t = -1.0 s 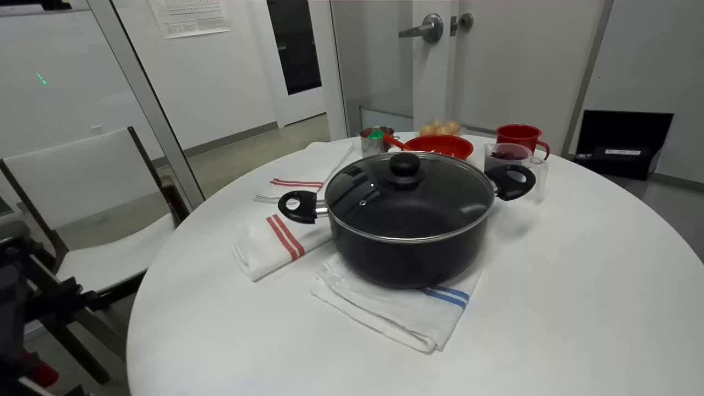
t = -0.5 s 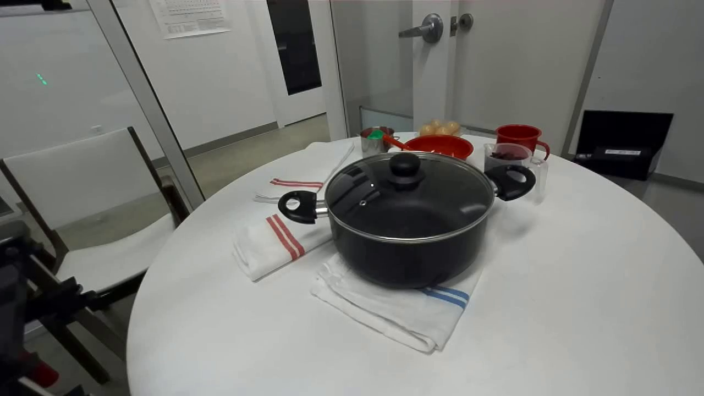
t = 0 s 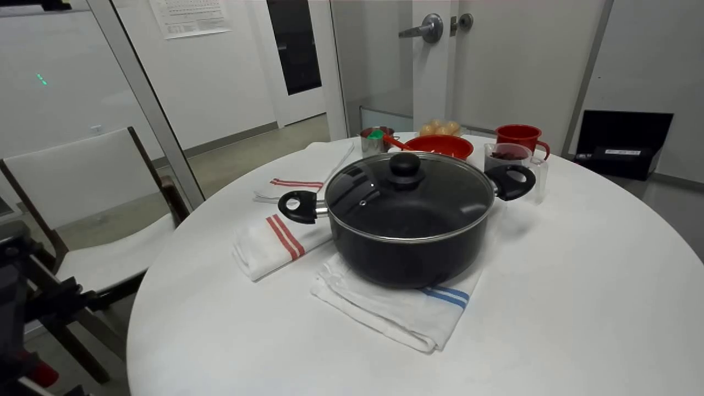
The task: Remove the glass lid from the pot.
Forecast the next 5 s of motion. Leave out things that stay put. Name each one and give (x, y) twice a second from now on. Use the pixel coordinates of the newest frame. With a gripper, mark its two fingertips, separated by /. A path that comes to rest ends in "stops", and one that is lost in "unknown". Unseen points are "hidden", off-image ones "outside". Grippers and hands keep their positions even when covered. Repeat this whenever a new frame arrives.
glass lid with black knob: (409, 195) (409, 195) (409, 195) (409, 195) (409, 195) (409, 195) (409, 194) (410, 192) (410, 192) (408, 190) (402, 181)
gripper: outside (253, 28)/(243, 31) (329, 91)/(318, 83) (364, 139)/(356, 122) (377, 168)/(374, 145) (383, 182)/(383, 157) (390, 183)/(393, 160) (392, 178)/(394, 165) (392, 177)/(394, 165) (390, 177)/(392, 164) (388, 174)/(390, 161)

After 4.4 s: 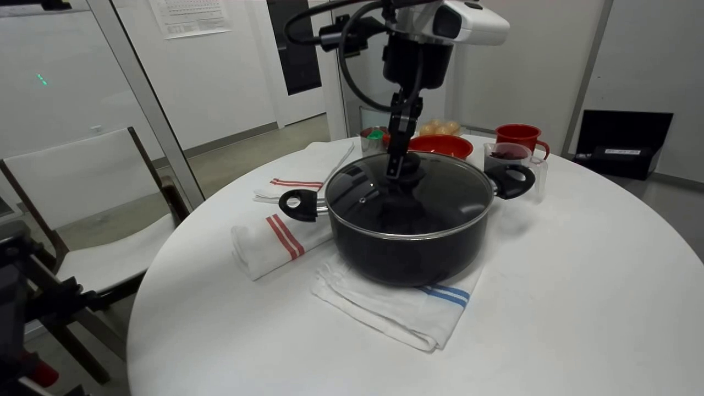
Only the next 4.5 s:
glass lid with black knob: (409, 191) (403, 183) (398, 174) (386, 163) (359, 147) (332, 134) (313, 135) (313, 153) (318, 169) (320, 180)
gripper: (391, 177)/(393, 164) (388, 175)/(391, 162) (383, 163)/(385, 150) (368, 150)/(370, 138) (346, 136)/(345, 128) (319, 121)/(315, 116) (301, 124)/(295, 119) (305, 143)/(298, 138) (317, 167)/(309, 161) (318, 177)/(308, 171)

